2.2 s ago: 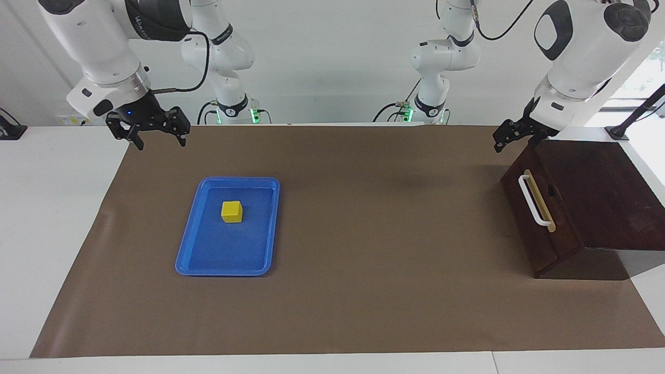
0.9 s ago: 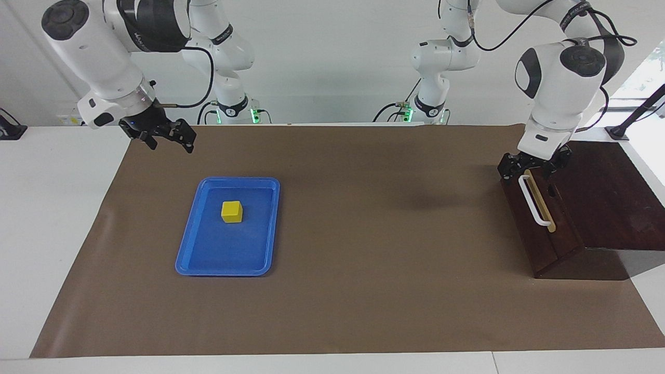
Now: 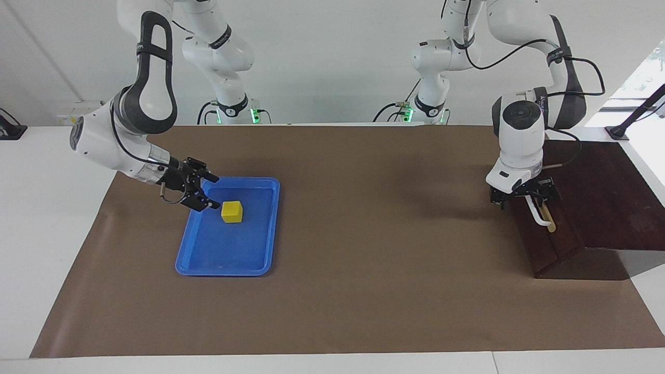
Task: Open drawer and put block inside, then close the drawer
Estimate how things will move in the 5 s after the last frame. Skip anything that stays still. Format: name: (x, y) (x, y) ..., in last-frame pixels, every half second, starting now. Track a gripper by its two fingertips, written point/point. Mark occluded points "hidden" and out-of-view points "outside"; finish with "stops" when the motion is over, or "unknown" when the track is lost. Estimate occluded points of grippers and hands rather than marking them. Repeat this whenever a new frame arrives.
yellow block: (232, 212) (232, 212) (232, 212) (232, 212) (232, 212) (233, 209) (241, 209) (306, 191) (326, 189) (326, 189) (336, 187)
wooden drawer with white handle: (574, 205) (574, 205) (519, 207) stops
robot's left gripper: (504, 208)/(539, 204) (499, 211)/(533, 207) (437, 211)/(467, 206) (431, 204)/(462, 197) (427, 187)/(445, 168) (390, 181)/(397, 157) (382, 189)/(379, 165) (357, 199)/(351, 174) (337, 195)/(330, 170) (334, 205)/(326, 180) (326, 205)/(322, 188)
robot's right gripper: (217, 182)/(219, 206) (217, 193)/(215, 217) (221, 194)/(221, 218) (225, 196)/(225, 219) (227, 197)/(227, 219) (229, 201)/(229, 217) (235, 202)/(235, 217) (301, 182)/(302, 199) (322, 180)/(323, 196) stops

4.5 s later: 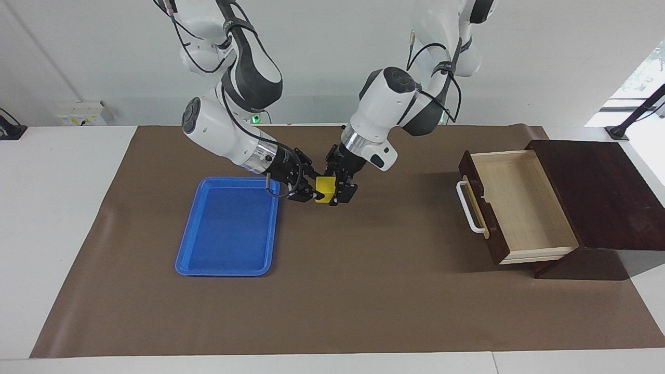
yellow block: (326, 189) (337, 187) (347, 185) (377, 181) (506, 163) (509, 186) (512, 193) (521, 193) (532, 193) hidden hidden
wooden drawer with white handle: (517, 207) (517, 207) (517, 207) (517, 207) (517, 207) (517, 207) (517, 207) (527, 206) (551, 206) (574, 206) (574, 206)
robot's left gripper: (333, 205)/(326, 180) (326, 205)/(322, 188) (327, 205)/(323, 188) (380, 193)/(375, 177) (516, 176)/(507, 160) (514, 197)/(507, 183) (498, 200)/(486, 176) (481, 212)/(471, 187) (526, 209)/(511, 183) (547, 204)/(532, 179) (539, 205)/(529, 179)
robot's right gripper: (321, 180)/(322, 197) (320, 180)/(321, 197) (319, 179)/(320, 198) (312, 172)/(312, 202) (263, 170)/(268, 197) (189, 158)/(216, 168) (142, 147)/(181, 144) stops

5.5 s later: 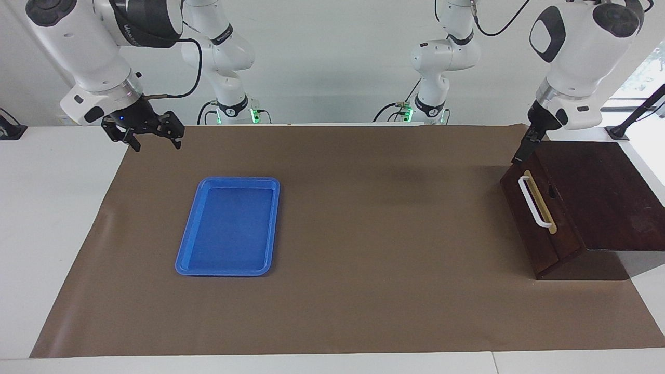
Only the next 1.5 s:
robot's left gripper: (517, 161)/(530, 139) (487, 152)/(517, 143) (497, 147)/(529, 141) (494, 142)/(525, 136)

